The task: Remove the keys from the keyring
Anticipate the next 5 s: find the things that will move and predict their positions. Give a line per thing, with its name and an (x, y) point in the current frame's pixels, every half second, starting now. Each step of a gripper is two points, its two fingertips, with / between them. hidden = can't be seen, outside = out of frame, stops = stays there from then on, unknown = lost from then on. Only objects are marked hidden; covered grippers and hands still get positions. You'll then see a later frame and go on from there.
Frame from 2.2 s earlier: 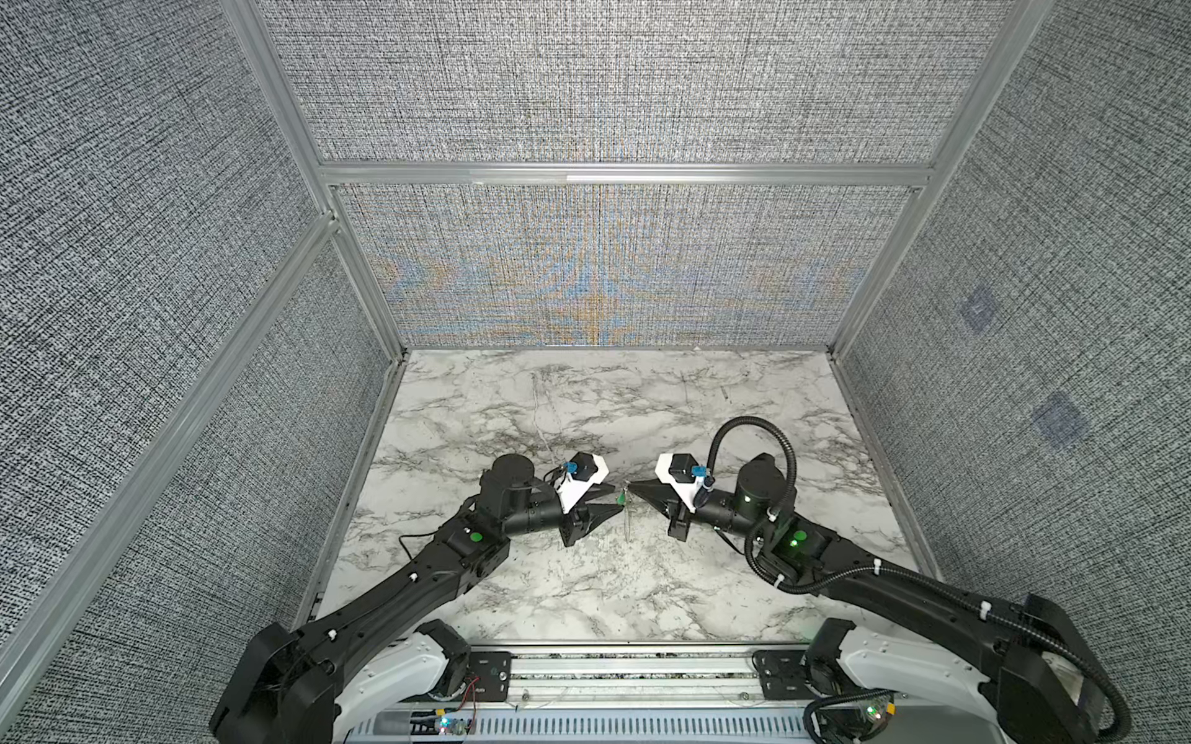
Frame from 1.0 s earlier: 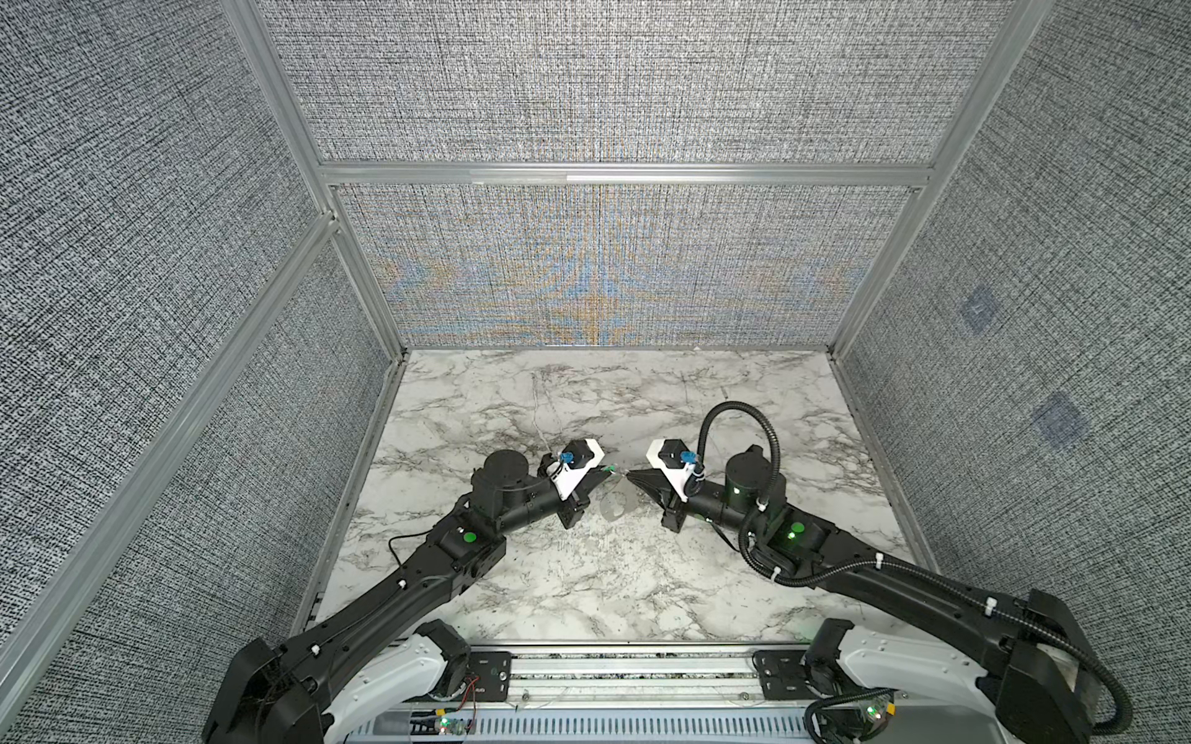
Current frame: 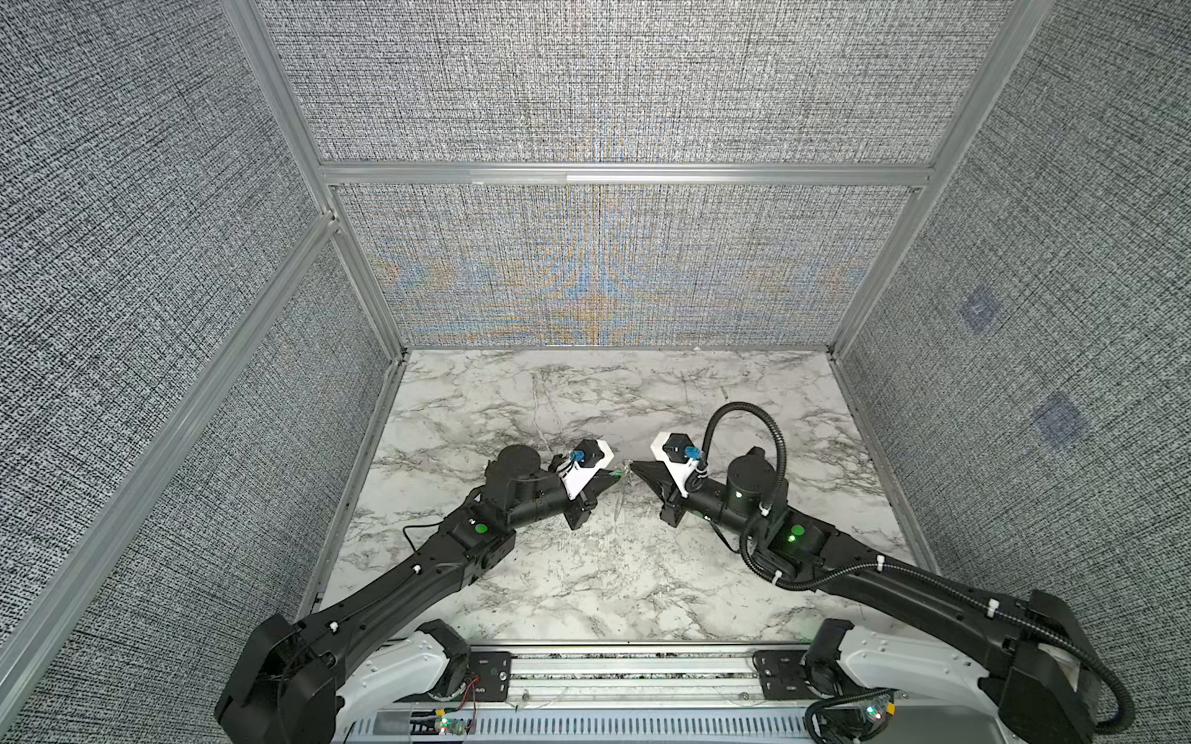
green-headed key: (616, 472) (618, 478) (618, 484) (617, 489) (617, 494) (616, 500) (618, 496) stops

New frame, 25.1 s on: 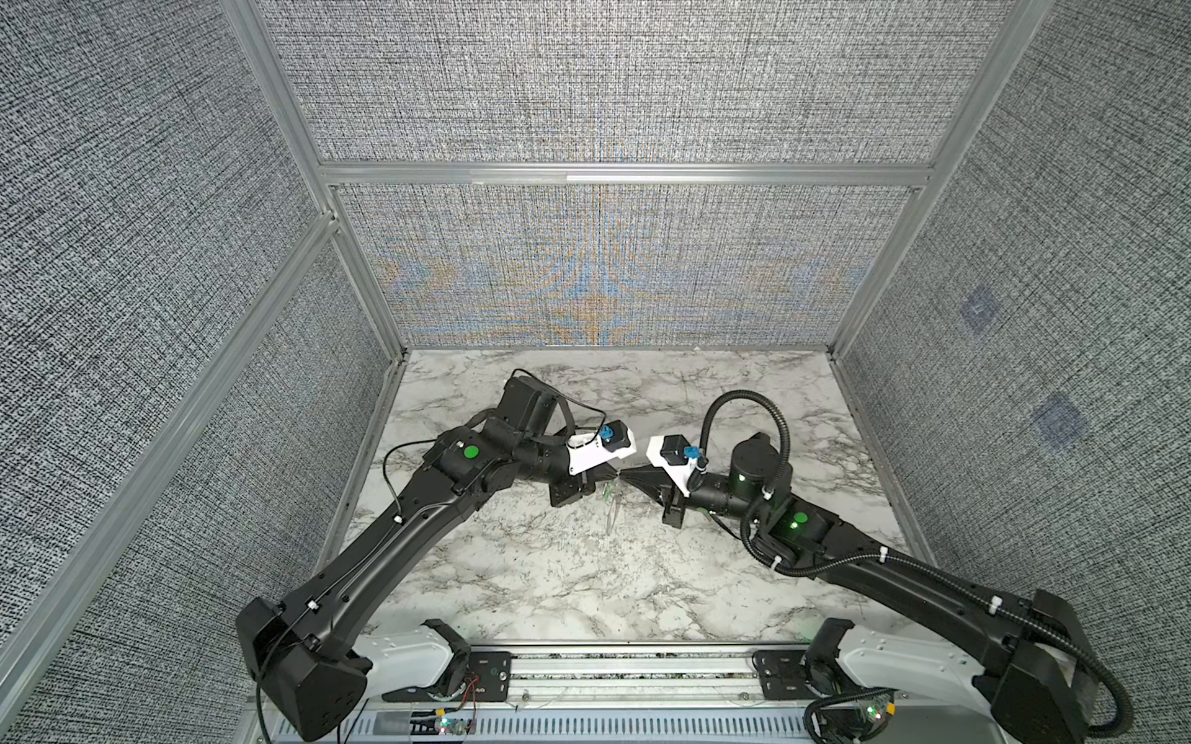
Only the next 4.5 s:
small metal keyring: (618, 472) (619, 469) (620, 460) (620, 453) (623, 451) (625, 448) stops
green-headed key: (612, 485) (616, 485) (615, 476) (617, 466) (619, 464) (620, 461) (618, 459) (622, 462) (629, 471) (629, 476)
flat silver metal tag: (612, 506) (619, 503) (618, 497) (620, 489) (621, 488) (622, 485) (614, 484) (625, 486) stops
right gripper: (620, 471)/(620, 474) (622, 467)/(622, 471) (623, 458)/(623, 462) (624, 451)/(624, 455) (627, 449)/(627, 453) (628, 447)/(628, 451) stops

